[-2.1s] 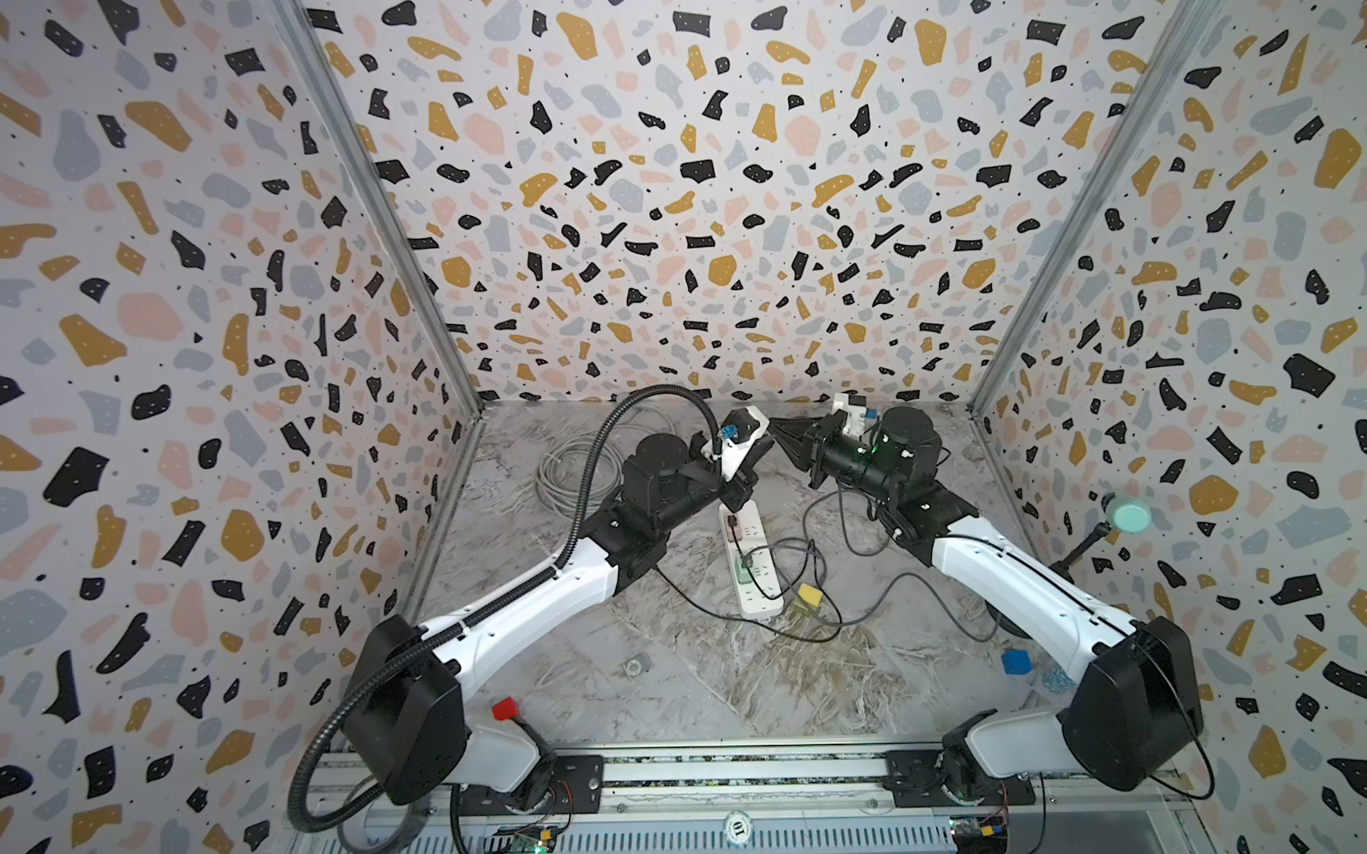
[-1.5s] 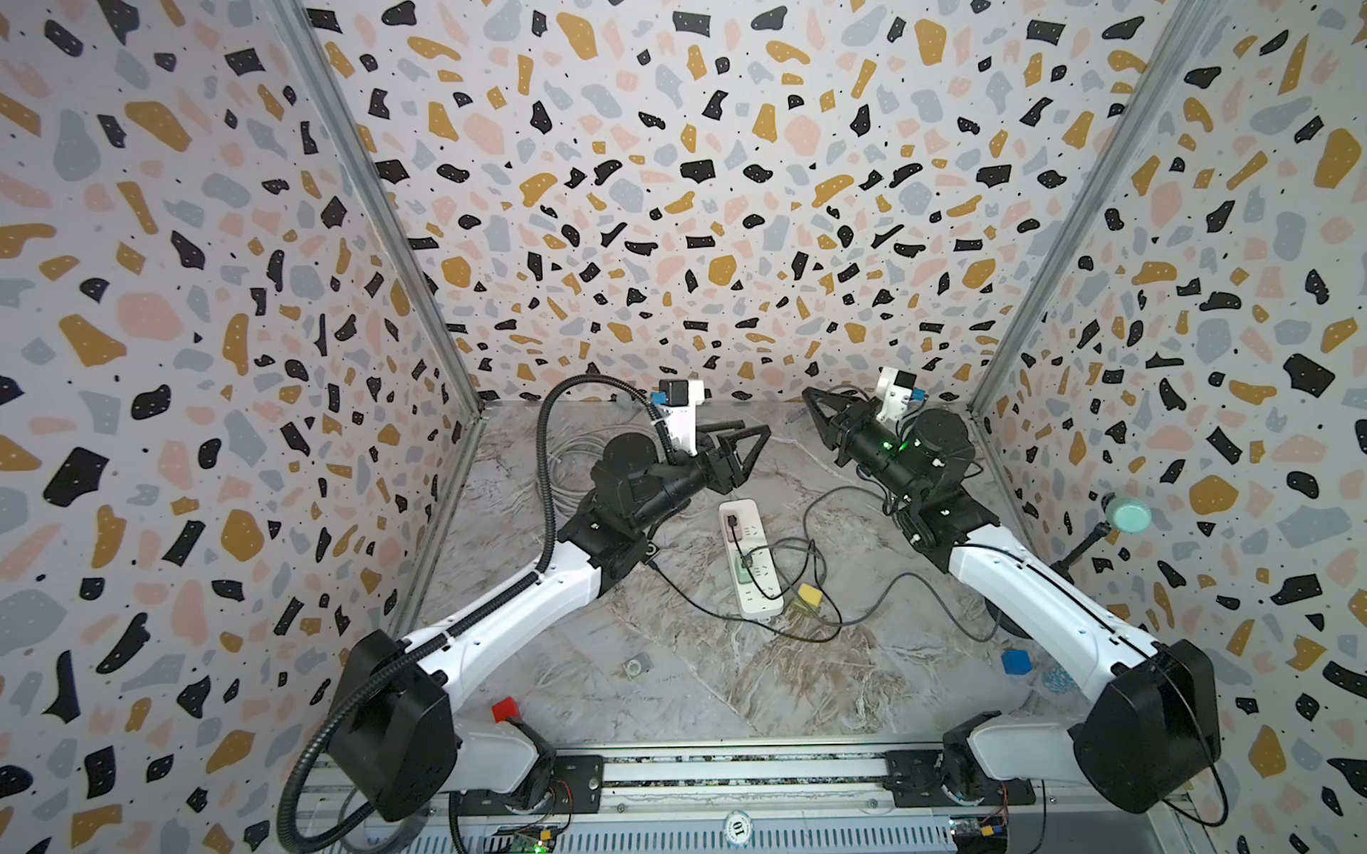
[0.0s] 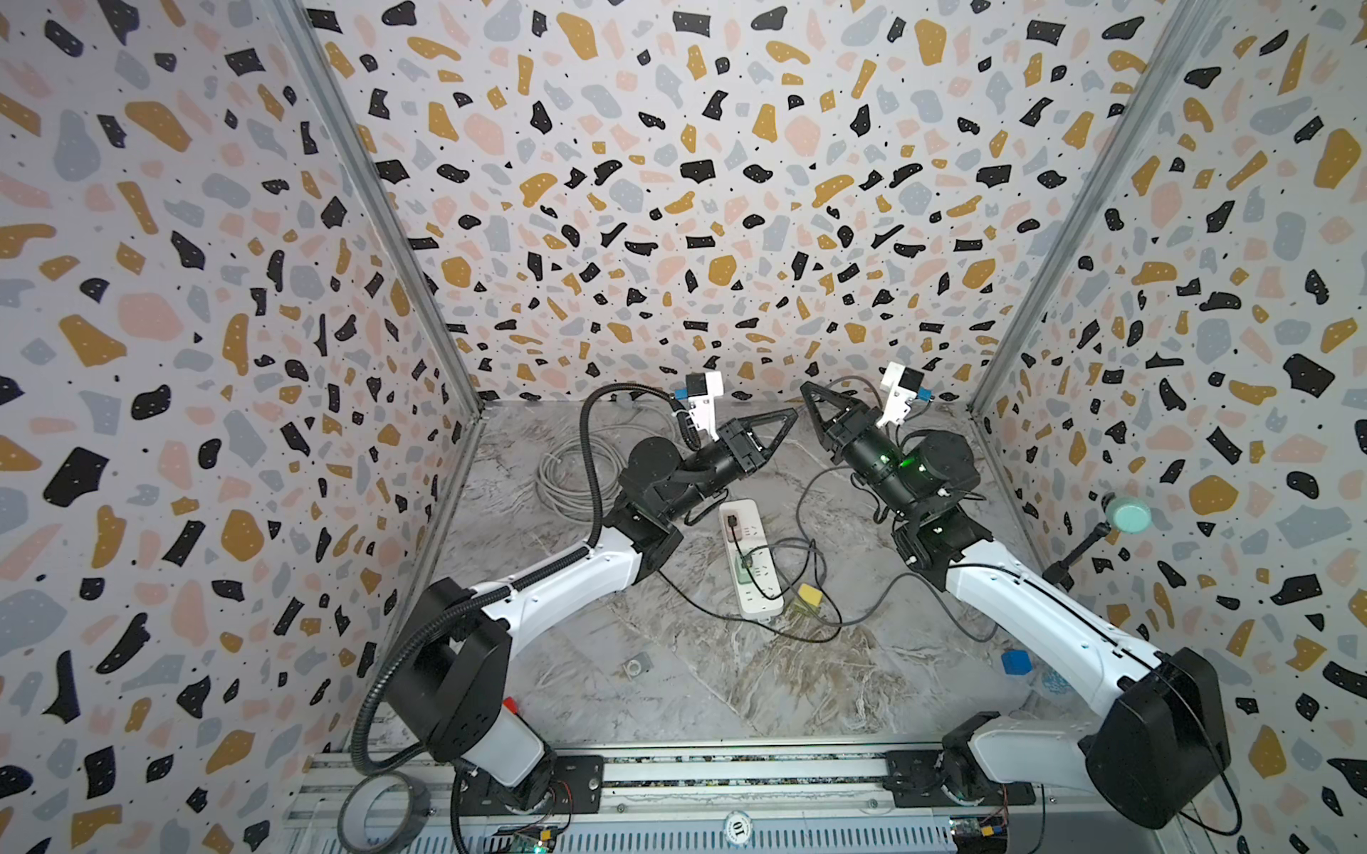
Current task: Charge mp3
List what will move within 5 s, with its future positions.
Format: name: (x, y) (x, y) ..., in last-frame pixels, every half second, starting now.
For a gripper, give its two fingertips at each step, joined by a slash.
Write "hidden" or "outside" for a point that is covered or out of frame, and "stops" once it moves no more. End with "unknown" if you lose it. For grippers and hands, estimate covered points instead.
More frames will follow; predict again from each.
robot's left gripper: (794, 415)/(795, 414) (782, 413)/(786, 414) (784, 418)/(787, 421) (792, 433)/(795, 437) (795, 440)/(798, 443) (796, 445)/(799, 449) (794, 448)/(798, 453) (616, 498)/(658, 489) (572, 574)/(613, 576) (592, 606)/(620, 599) (614, 590)/(627, 583)
robot's right gripper: (806, 386)/(806, 387) (805, 396)/(802, 411) (807, 411)/(802, 428) (809, 416)/(806, 427) (803, 427)/(802, 430) (805, 433)/(804, 438) (805, 440)/(804, 441) (851, 427)/(851, 429) (857, 434)/(857, 436) stops

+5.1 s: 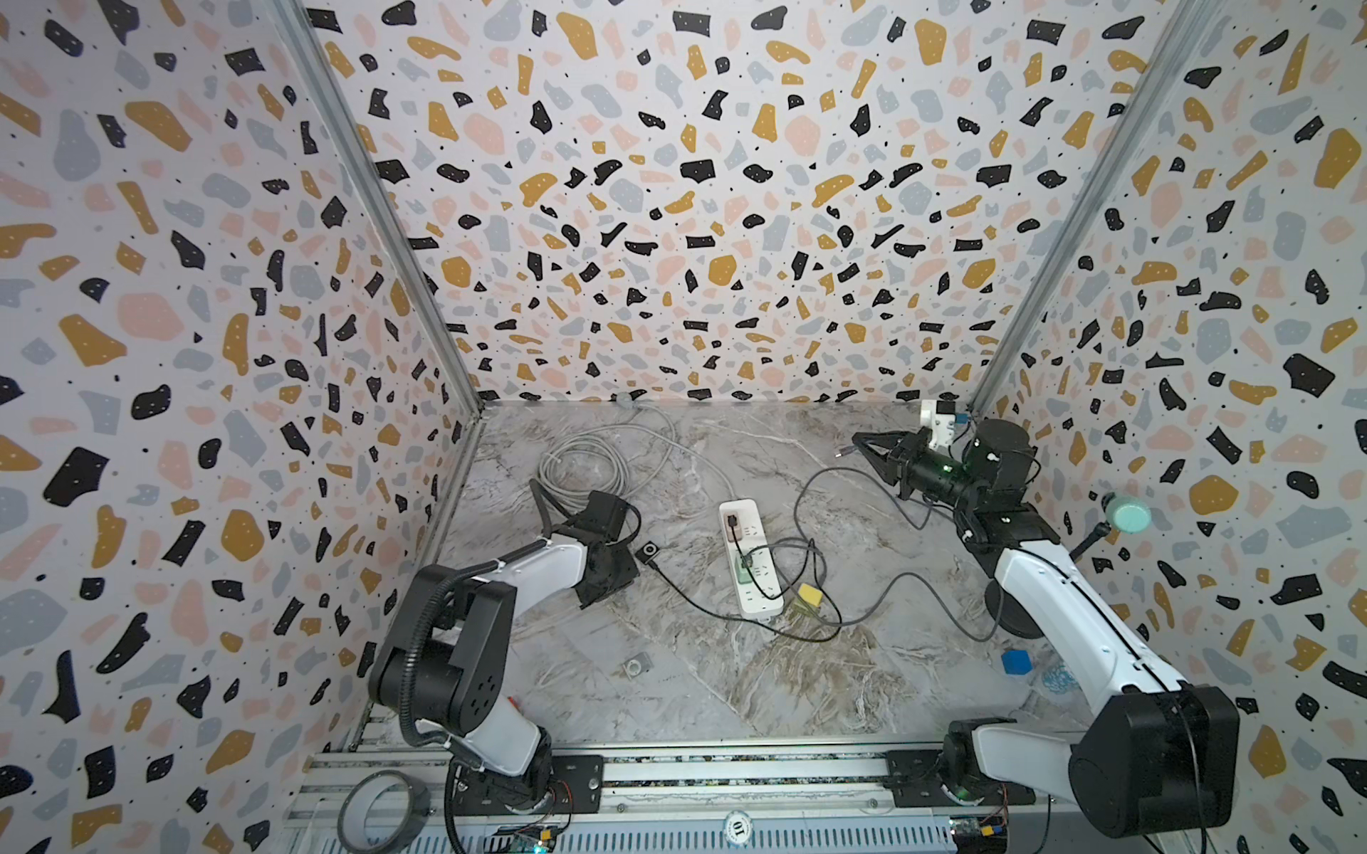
blue mp3 player: hidden hidden (607, 564) (607, 564) (607, 564) (607, 564) (607, 564) (607, 564) (607, 564) (607, 564) (663, 501)
robot's left gripper: (609, 586)/(622, 580) (587, 572)/(609, 562) (584, 561)/(611, 549) (605, 545)/(630, 533) (587, 532)/(616, 520) (590, 562)/(616, 552) (596, 557)/(615, 550) (596, 559)/(615, 552) (594, 565)/(613, 559) (601, 558)/(614, 554) (699, 421)/(707, 413)
robot's right gripper: (856, 437)/(856, 439) (857, 437)/(857, 438) (857, 437)/(857, 438) (857, 437)/(857, 438) (857, 437)/(857, 438) (856, 437)/(856, 439) (858, 436)/(858, 437) (858, 437)/(858, 438) (858, 441)/(858, 442) (860, 443)/(860, 445) (808, 388)/(808, 388)

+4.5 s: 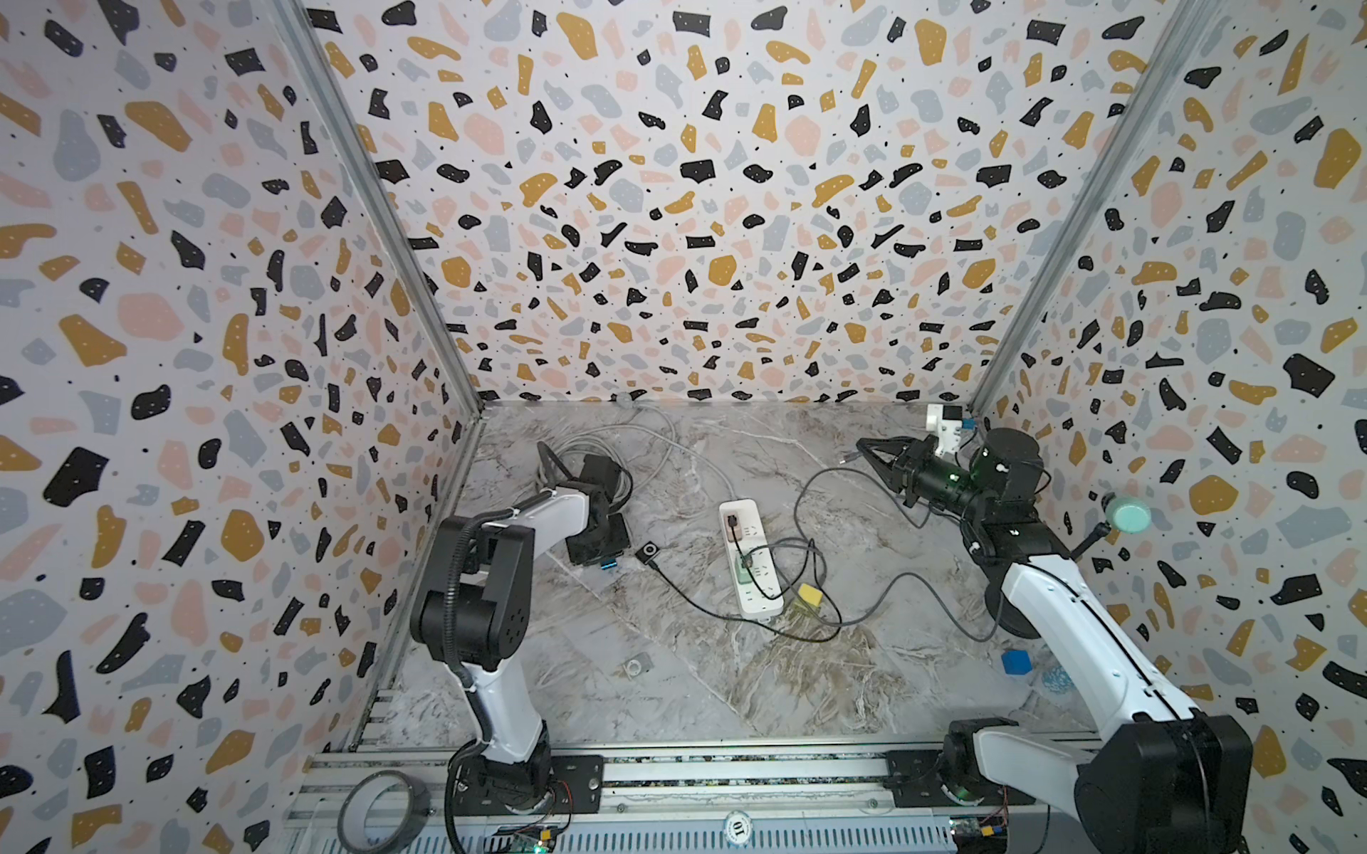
blue mp3 player: (607, 564) (663, 501) (719, 437) (733, 423) (737, 421) (737, 418) (739, 421) (739, 425) stops
robot's left gripper: (601, 558)/(614, 554) (699, 421)/(707, 413) (726, 420)/(732, 411) (728, 418)/(735, 409) (731, 415)/(737, 407) (733, 414)/(739, 405) (735, 416)/(741, 407) (736, 418)/(742, 409) (736, 420)/(743, 411) (739, 426)/(746, 417) (742, 430)/(749, 420)
robot's right gripper: (860, 443)/(860, 445) (808, 388)/(808, 388) (769, 380)/(770, 380) (745, 392)/(746, 392) (755, 387)/(756, 387) (753, 390)/(754, 390) (752, 394)/(753, 394) (752, 399)/(753, 398) (755, 403)/(756, 403) (746, 411)/(747, 410) (752, 416)/(753, 415)

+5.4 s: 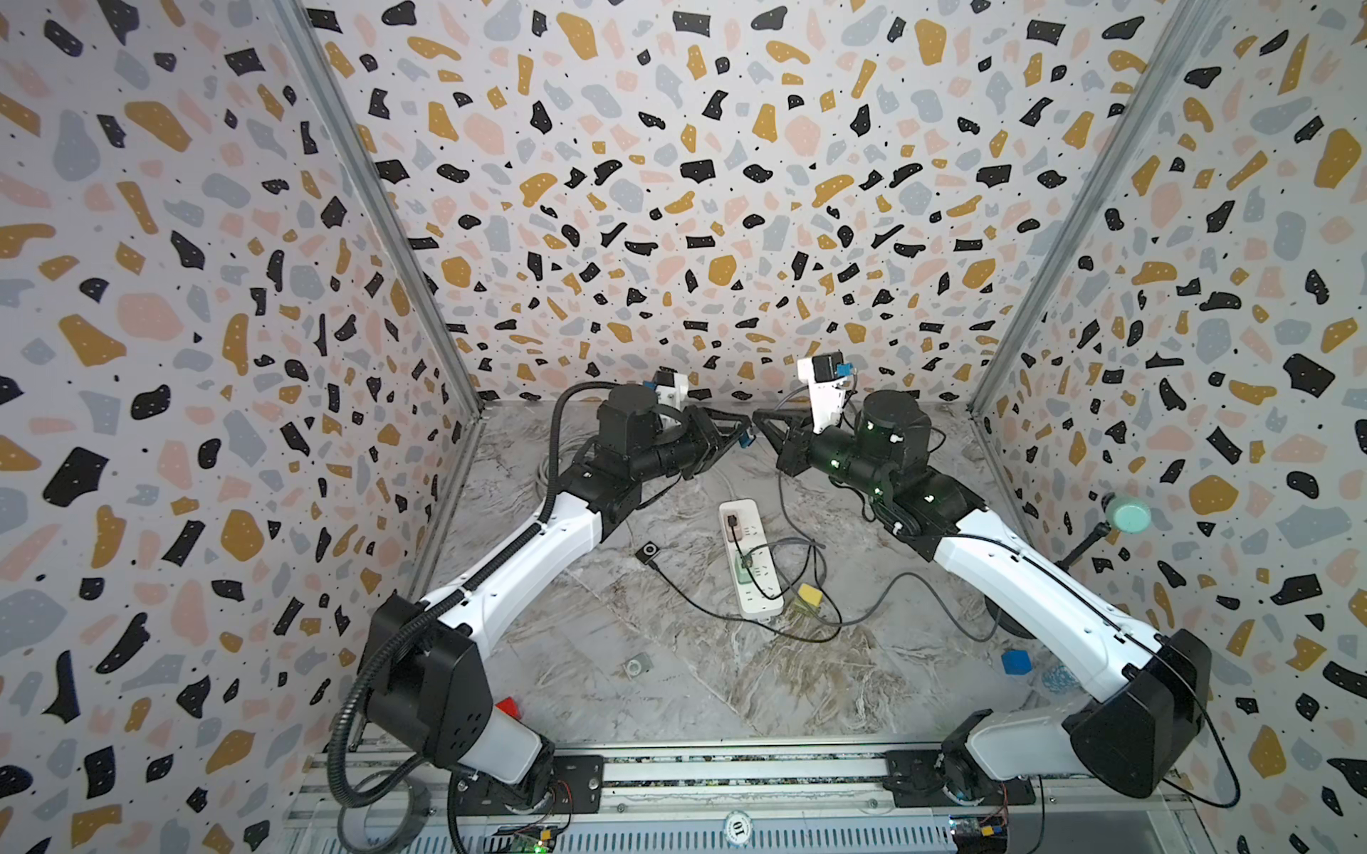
blue mp3 player: (745, 436) (744, 437) (742, 439) (741, 442) (742, 446) (744, 450) (745, 455) (752, 456) (735, 466) (630, 502) (562, 555)
grey USB cable: (854, 557) (854, 557) (854, 557) (854, 557) (854, 558) (854, 559) (854, 559) (855, 559) (852, 560) (833, 562) (818, 555)
robot's left gripper: (743, 431)/(750, 422) (742, 433)/(749, 423) (741, 436)/(748, 426) (741, 436)/(748, 427) (738, 443)/(746, 435) (741, 449)/(751, 441) (745, 452)/(753, 443) (752, 452)/(760, 443) (763, 463)/(773, 457) (623, 489)/(636, 483) (540, 562)/(554, 558)
robot's right gripper: (753, 419)/(754, 418) (749, 427)/(750, 427) (747, 429)/(748, 428) (754, 426)/(755, 426) (750, 434)/(752, 434) (751, 437)/(752, 437) (751, 438)/(752, 438) (753, 436)/(758, 437) (771, 428)/(787, 437) (747, 529)/(763, 544) (910, 510)/(937, 540)

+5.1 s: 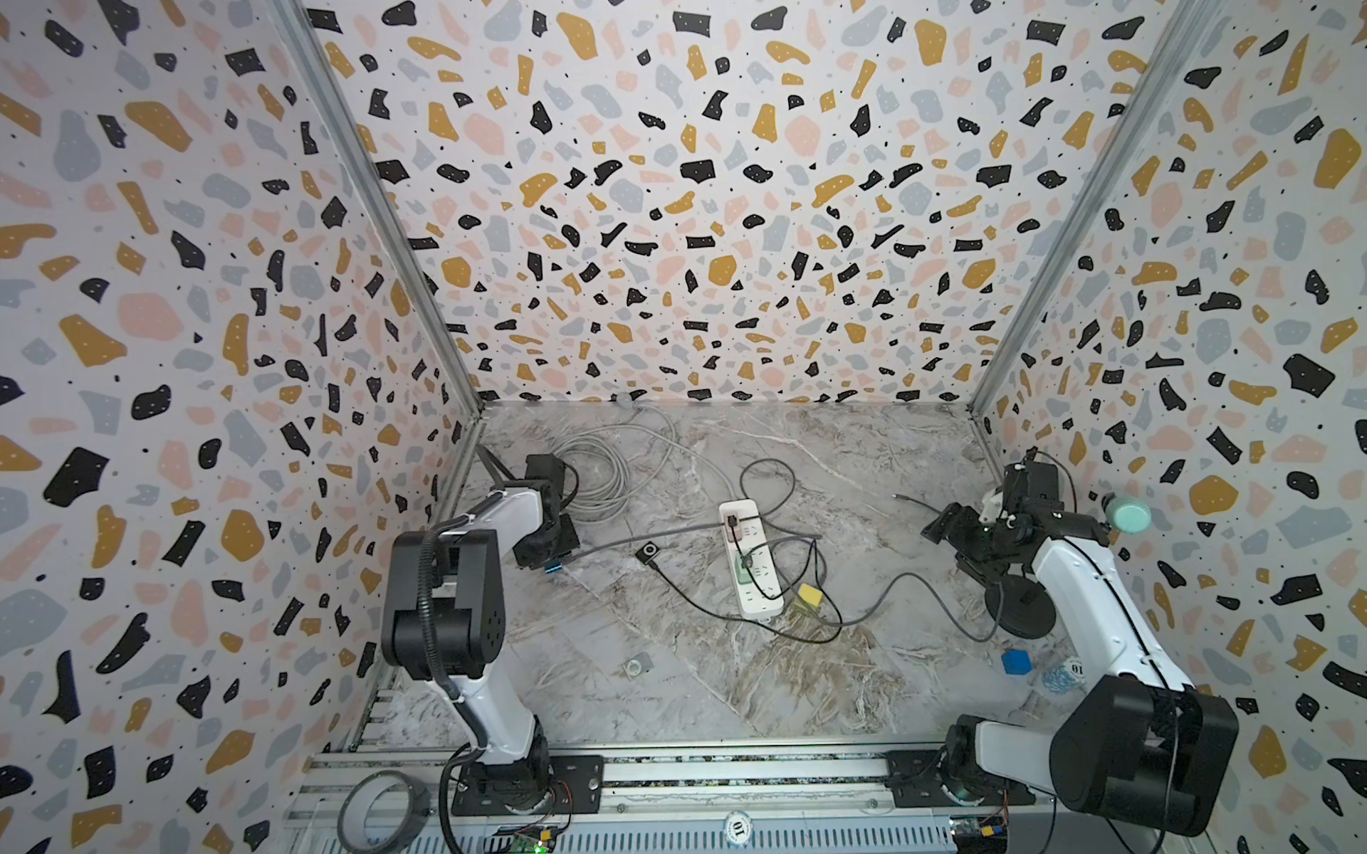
yellow USB charger: (810, 596) (810, 596) (810, 596) (810, 596) (810, 596) (810, 596) (810, 596) (808, 598) (798, 610) stops
robot's left gripper: (542, 562)/(556, 557) (538, 549)/(583, 529) (602, 468)/(644, 456) (637, 466)/(679, 461) (642, 464)/(683, 460) (644, 468)/(683, 465) (646, 469)/(685, 465) (647, 475)/(685, 471) (648, 481)/(686, 477) stops
robot's right gripper: (923, 528)/(953, 559) (864, 532)/(897, 549) (799, 613)/(821, 621) (801, 594)/(821, 608) (807, 589)/(825, 603) (856, 577)/(863, 585) (816, 557)/(824, 564) (801, 576)/(810, 583) (794, 596)/(808, 607) (803, 600)/(819, 612) (811, 600)/(828, 613)

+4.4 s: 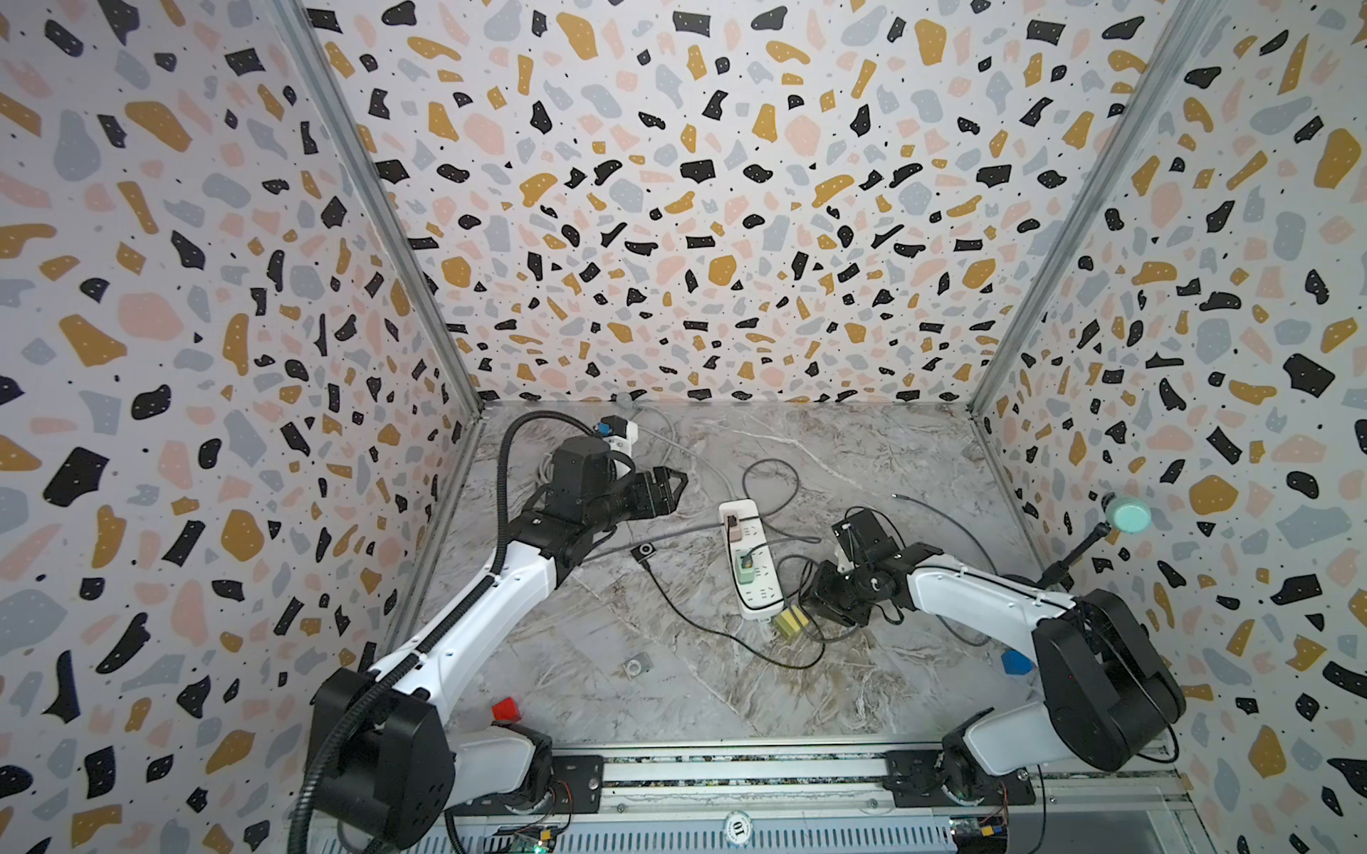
yellow USB charger: (790, 621) (797, 614) (803, 607) (818, 585) (844, 542) (821, 477) (805, 462) (793, 480) (785, 494) stops
grey USB cable: (814, 557) (815, 556) (815, 554) (817, 548) (820, 536) (817, 513) stops
black mp3 player: (643, 551) (643, 551) (643, 551) (647, 561) (656, 585) stops
black USB cable: (752, 608) (754, 605) (757, 602) (763, 597) (773, 589) stops
robot's left gripper: (648, 483)/(686, 479) (648, 486)/(686, 482) (648, 486)/(686, 483) (695, 494)/(731, 495) (734, 475)/(767, 476) (774, 453)/(804, 460) (789, 471)/(819, 487) (781, 474)/(811, 498) (795, 497)/(804, 512) (786, 500)/(793, 512) (785, 494)/(791, 507)
robot's right gripper: (800, 600)/(816, 611) (811, 598)/(828, 611) (817, 597)/(821, 600) (854, 545)/(855, 546) (871, 508)/(872, 508) (864, 422)/(865, 422) (827, 431)/(828, 432) (810, 442)/(811, 442) (796, 451)/(797, 451) (780, 455)/(796, 454) (757, 487)/(781, 485)

